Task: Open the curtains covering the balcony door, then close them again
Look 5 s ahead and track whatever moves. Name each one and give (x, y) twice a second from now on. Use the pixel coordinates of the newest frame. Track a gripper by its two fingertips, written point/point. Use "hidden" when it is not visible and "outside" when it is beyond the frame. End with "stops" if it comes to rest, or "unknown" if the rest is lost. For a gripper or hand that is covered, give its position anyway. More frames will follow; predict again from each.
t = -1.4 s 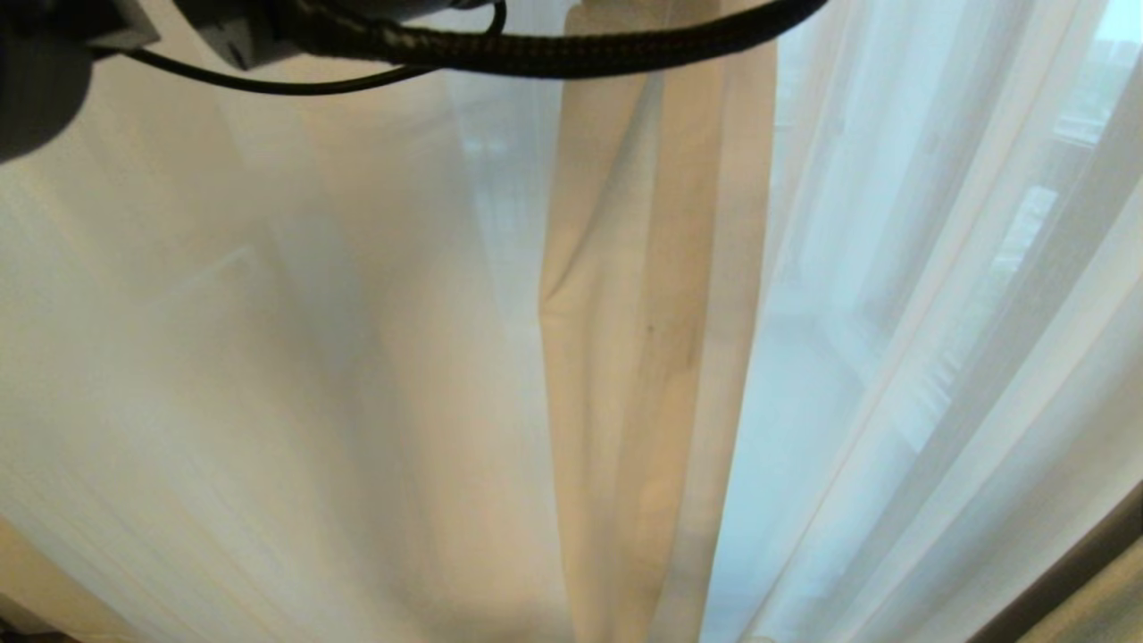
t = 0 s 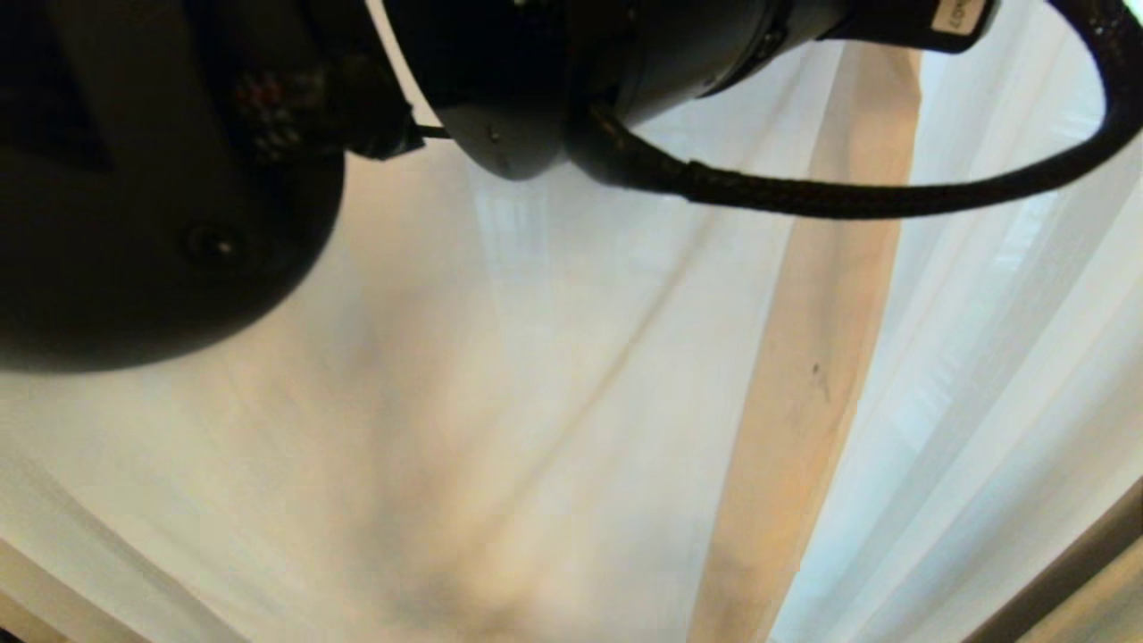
white sheer curtain: (432, 321) (394, 325) (357, 328) (319, 331) (286, 337) (253, 344) (218, 350) (199, 357) stops
robot's left gripper: outside outside (637, 19)/(642, 20) (602, 51)/(606, 52) (539, 32)/(613, 37) (398, 85)/(513, 108) (145, 265)/(280, 311) outside/(52, 486) outside outside outside

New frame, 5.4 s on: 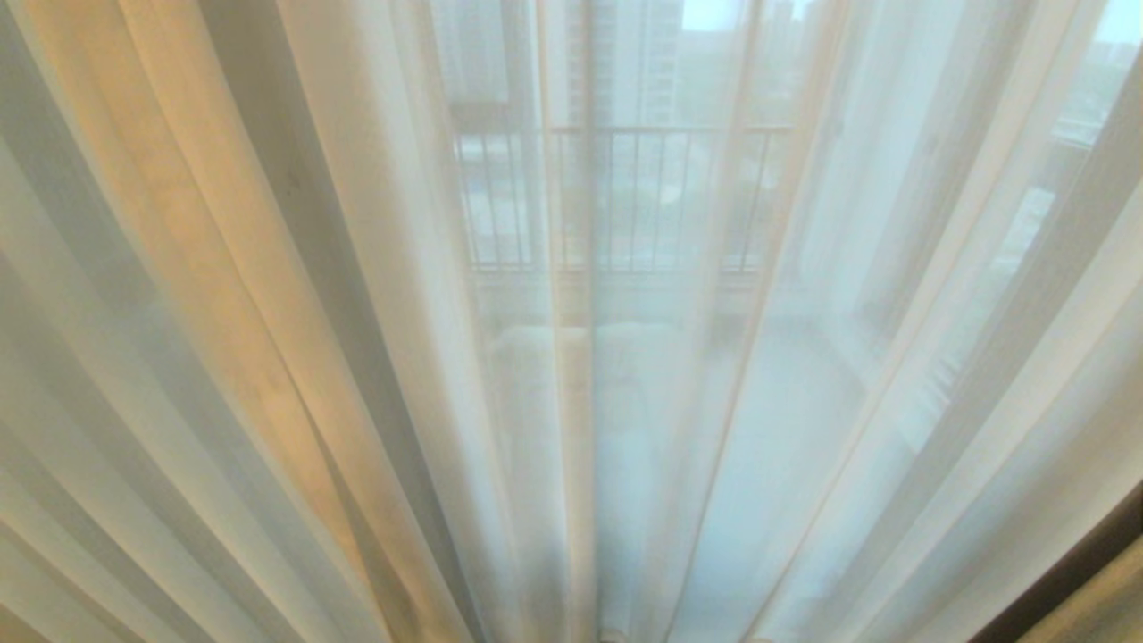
white sheer curtain: (196, 357) (196, 357) (196, 357) (196, 357) (196, 357) (196, 357) (196, 357) (195, 357) (188, 360) (156, 386) (132, 424)
brown heavy curtain: (1093, 593) (1093, 593) (1093, 593) (1093, 593) (1093, 593) (1093, 593) (1093, 593) (1092, 592) (1087, 587) (1070, 551) (1054, 509)

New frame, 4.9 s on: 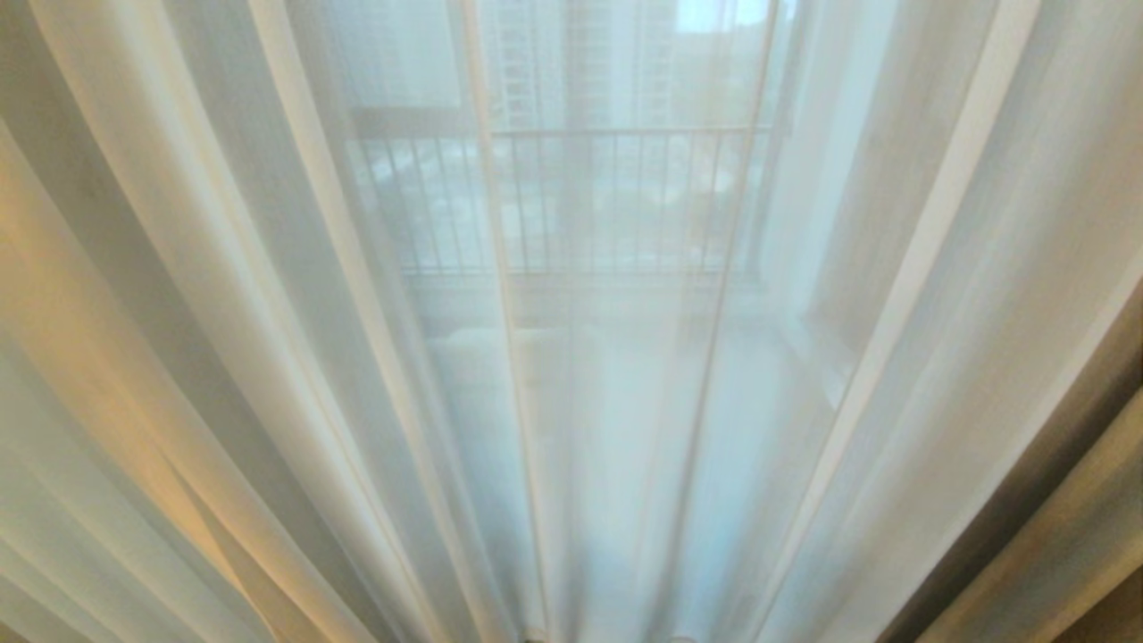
white sheer curtain: (134, 420) (120, 448) (106, 476) (98, 491) stops
brown heavy curtain: (1057, 518) (1036, 451) (1015, 390) (1000, 372) stops

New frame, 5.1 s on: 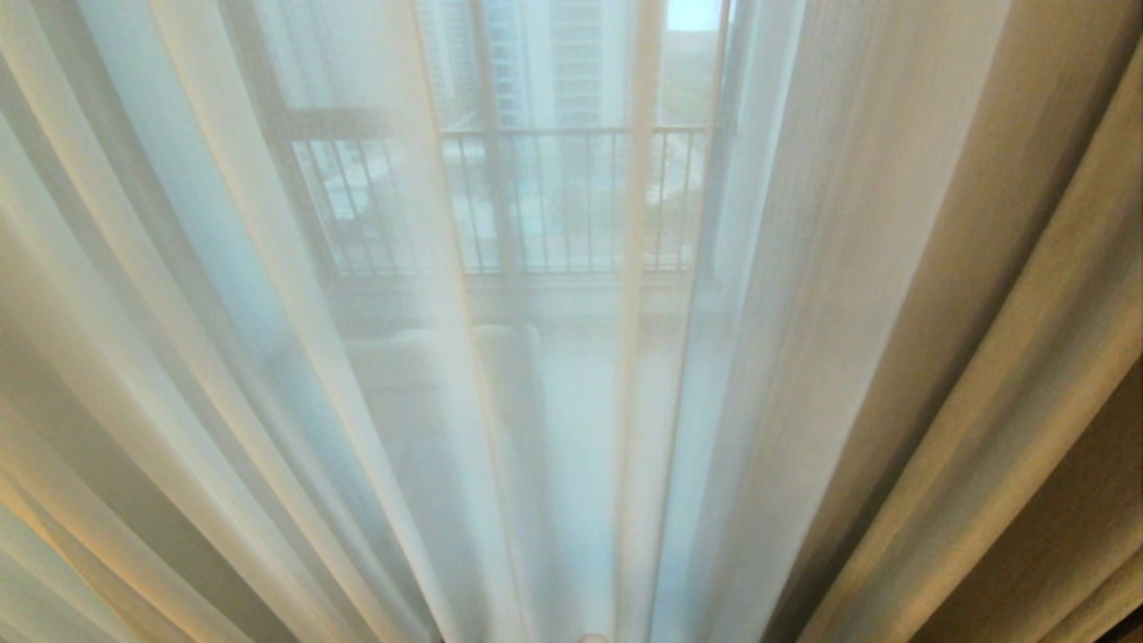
brown heavy curtain: (1000, 372) (1000, 372) (1000, 372) (1000, 372) (998, 370) (988, 364) (967, 353) (944, 343) (911, 336) (894, 331) (877, 327)

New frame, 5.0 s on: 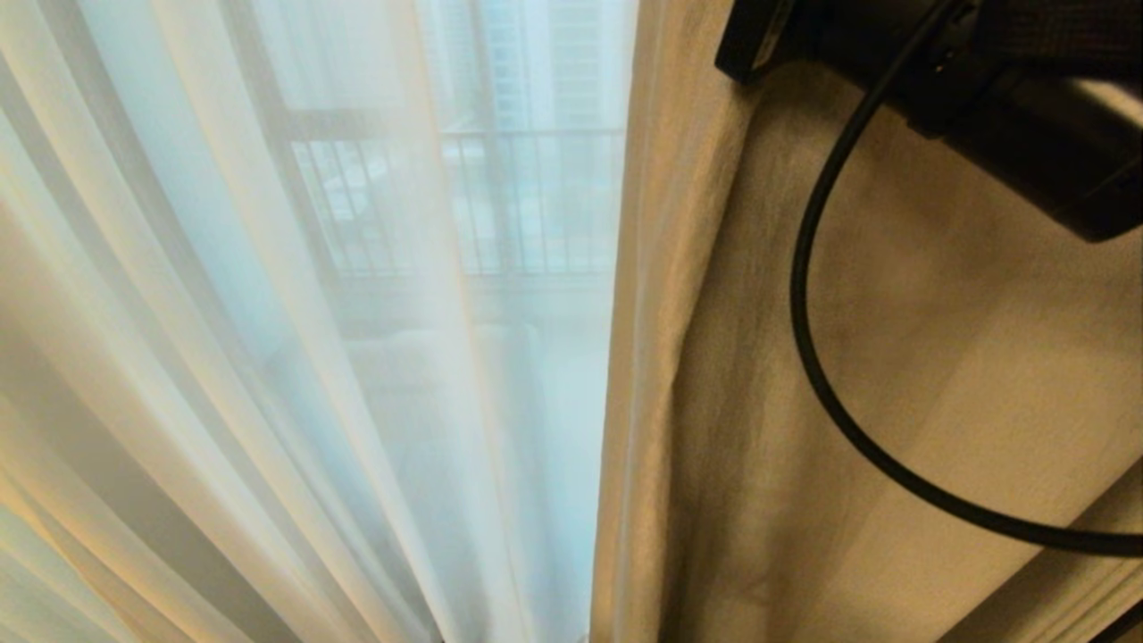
brown heavy curtain: (877, 327) (866, 325) (866, 325) (896, 327) (904, 326) (849, 320) (793, 313) (750, 307) (712, 303) (655, 301) (618, 305)
robot's right gripper: outside outside (621, 6)/(627, 4) (737, 0)/outside (726, 2)/outside (749, 61)/(868, 17) (852, 310)/(962, 221) (968, 469)/(1063, 397) (1070, 448)/(1091, 440) (1103, 486)/(1106, 486) (1140, 603)/(1141, 602)

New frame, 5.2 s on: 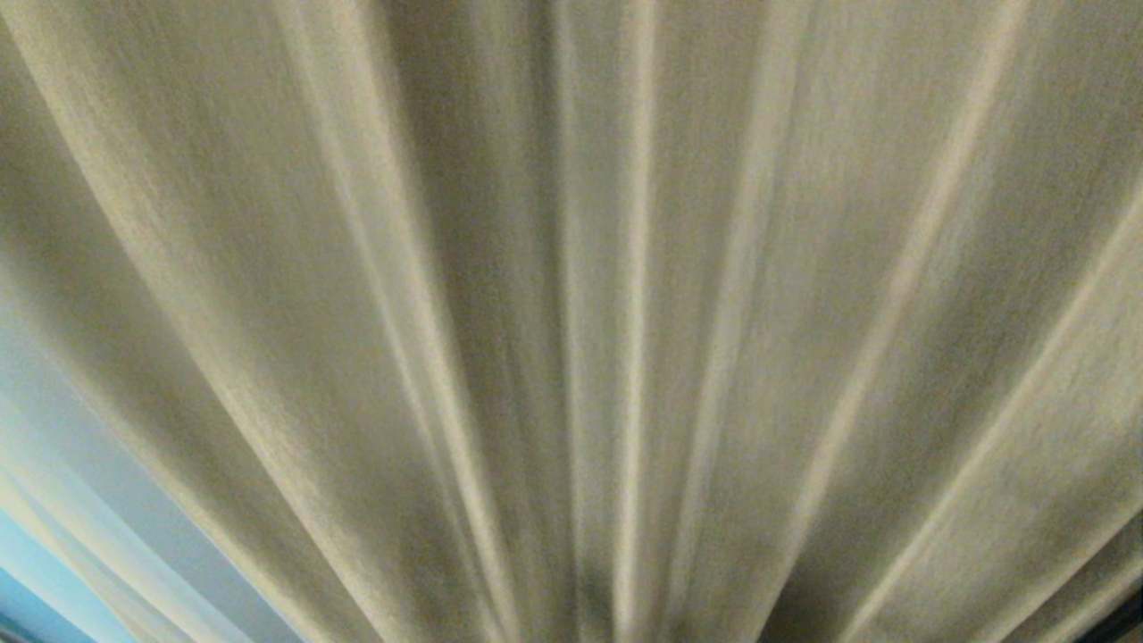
brown heavy curtain: (607, 307) (590, 314) (580, 317) (579, 318) (579, 318) (579, 318) (580, 318) (582, 318) (597, 311) (630, 303) (664, 300)

